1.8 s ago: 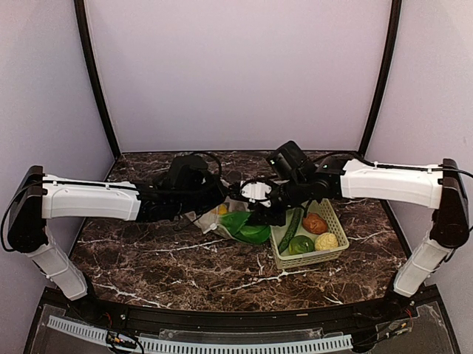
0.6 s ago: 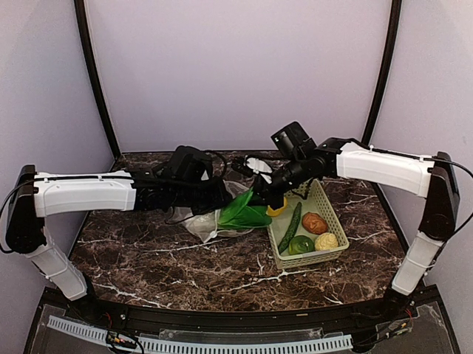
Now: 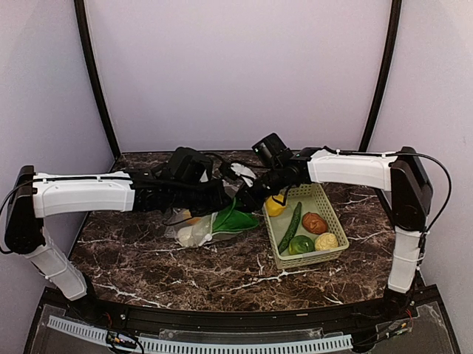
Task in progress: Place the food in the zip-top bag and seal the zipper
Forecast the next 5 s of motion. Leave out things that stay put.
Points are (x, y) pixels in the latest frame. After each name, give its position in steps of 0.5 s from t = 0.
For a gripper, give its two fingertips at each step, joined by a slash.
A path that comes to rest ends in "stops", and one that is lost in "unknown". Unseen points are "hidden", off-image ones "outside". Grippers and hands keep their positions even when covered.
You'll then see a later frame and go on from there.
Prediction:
clear zip-top bag: (205, 218) (201, 216) (197, 213) (198, 210) (194, 211) (213, 206) (230, 199) (225, 194) (228, 193) (235, 190) (233, 194)
green and white bok choy: (220, 223) (216, 221) (213, 218) (211, 212) (209, 214) (221, 206) (231, 198) (224, 193) (229, 191) (234, 188) (231, 192)
orange oblong food piece: (191, 217) (186, 218) (182, 218) (184, 216) (181, 215) (214, 208) (246, 201) hidden hidden hidden hidden
robot's left gripper: (231, 202)/(232, 201) (214, 201)/(214, 201) (203, 189)/(203, 189) (206, 184)/(206, 184) (214, 192)/(214, 192) (216, 175)/(222, 172) (226, 182)/(226, 182) (209, 185)/(209, 185) (217, 181)/(220, 180) (218, 185)/(219, 185) (215, 187)/(219, 186)
robot's right gripper: (229, 207)/(232, 203) (230, 182)/(239, 172) (251, 216)/(257, 212) (231, 204)/(237, 203) (227, 206)/(228, 206) (237, 184)/(237, 184) (228, 167)/(232, 167) (244, 156)/(254, 156) (239, 176)/(241, 175) (241, 168)/(243, 168) (241, 171)/(241, 171)

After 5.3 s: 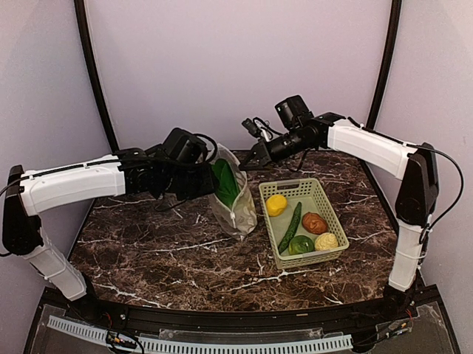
clear zip-top bag: (232, 193) (231, 194) (231, 195) (203, 203) (195, 208) (209, 210) (214, 211) (212, 210) (208, 209) stops
green and white bok choy: (231, 192) (230, 195) (230, 196) (200, 207) (191, 213) (207, 215) (214, 215) (212, 214) (208, 214) stops
orange oblong food piece: hidden hidden hidden hidden (173, 224) (189, 224) (197, 225) (195, 225) (193, 225) stops
robot's left gripper: (210, 185)/(218, 182) (205, 191)/(219, 186) (210, 197)/(215, 195) (203, 176)/(203, 176) (206, 184)/(206, 184) (216, 184)/(216, 184) (206, 190)/(206, 190) (200, 187)/(200, 187) (195, 188)/(195, 188) stops
robot's right gripper: (240, 167)/(240, 167) (239, 166)/(239, 166) (237, 165)/(237, 165) (237, 153)/(243, 157) (291, 158)/(293, 156) (293, 210)/(291, 203) (286, 212)/(284, 204) (287, 205)/(295, 203) (291, 206)/(300, 206) (300, 210)/(312, 210) (295, 209)/(305, 209)

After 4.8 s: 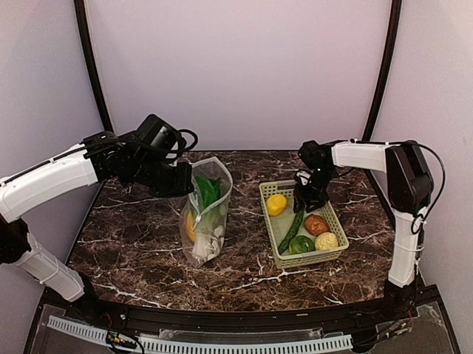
green cucumber: (292, 230) (291, 230) (289, 231) (289, 231) (289, 231) (288, 232) (289, 234) (295, 223) (294, 173) (249, 148) (226, 169)
robot's left gripper: (193, 188)/(193, 188) (193, 188)/(193, 188) (190, 185)/(190, 185) (191, 184)/(191, 184) (192, 186)/(192, 186) (191, 187)/(191, 187) (185, 186)/(185, 186) (198, 185)/(198, 185) (218, 178)/(218, 178) stops
robot's right gripper: (296, 211)/(307, 211) (293, 208)/(302, 209) (293, 206)/(293, 206) (292, 189)/(298, 190) (288, 209)/(297, 210) (286, 210)/(292, 211) (287, 212)/(290, 212) (302, 194)/(303, 194) (293, 121)/(294, 121) (250, 108)/(250, 108) (224, 133)/(224, 133)

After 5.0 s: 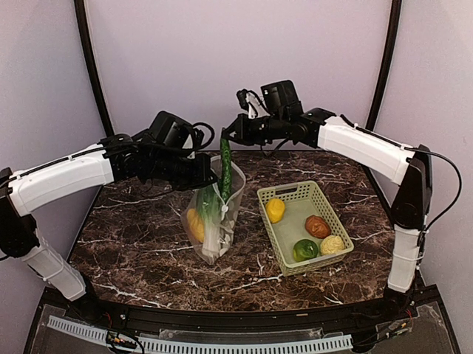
clear zip-top bag: (214, 208) (212, 210) (211, 214) (208, 216) (211, 214) (228, 214) (227, 215) (225, 208) (222, 185) (228, 192) (224, 195)
green and white bok choy: (211, 215) (208, 219) (204, 222) (206, 223) (208, 222) (225, 222) (224, 223) (221, 217) (217, 192) (223, 196) (219, 200)
orange oblong food piece: (196, 225) (194, 227) (189, 231) (187, 235) (191, 233) (212, 231) (211, 231) (209, 226) (210, 204) (213, 205) (206, 208)
green cucumber: (226, 169) (225, 201) (222, 212) (222, 217) (225, 214) (239, 217) (238, 216) (236, 208) (231, 190) (236, 196) (235, 199)
robot's left gripper: (217, 178)/(217, 178) (210, 182)/(210, 182) (210, 183)/(210, 183) (209, 182)/(209, 182) (213, 183)/(213, 183) (216, 188)/(216, 188) (212, 190)/(212, 190) (206, 181)/(206, 181) (208, 170)/(208, 170) (217, 178)/(217, 178) (220, 170)/(220, 170)
robot's right gripper: (224, 133)/(224, 133) (221, 169)/(221, 169) (220, 175)/(224, 177) (228, 154)/(238, 159) (242, 158)/(250, 159) (267, 155)/(272, 158) (245, 176)/(252, 176) (240, 161)/(240, 161) (238, 156)/(238, 156) (255, 159)/(261, 160) (280, 181)/(288, 174)

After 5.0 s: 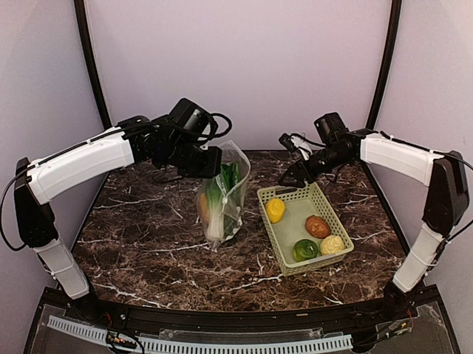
yellow lemon: (275, 210) (275, 210) (275, 210) (274, 211) (276, 201) (272, 171) (254, 156) (237, 180) (234, 205) (228, 214) (227, 226)
robot's right gripper: (280, 182)/(288, 175) (278, 202)/(288, 194) (271, 205)/(285, 199) (265, 213)/(278, 207) (276, 203)/(285, 199) (276, 169)/(282, 165) (249, 152)/(254, 147) (234, 176)/(241, 170) (228, 192)/(238, 183) (244, 162)/(252, 155) (292, 176)/(298, 164)

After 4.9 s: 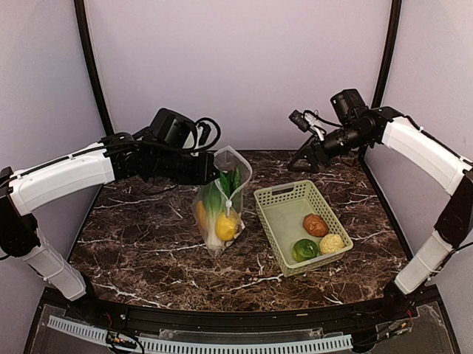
brown potato: (316, 226) (316, 226) (316, 226) (318, 226) (318, 228) (302, 185) (259, 139) (240, 165) (237, 189) (235, 196) (234, 198)
robot's right gripper: (288, 167)/(295, 156) (304, 210)/(312, 195) (309, 219)/(318, 204) (309, 224)/(320, 211) (309, 231)/(318, 220) (296, 192)/(304, 182) (257, 130)/(263, 128) (233, 158)/(237, 158) (225, 175)/(233, 175) (231, 169)/(233, 161) (251, 185)/(246, 166)

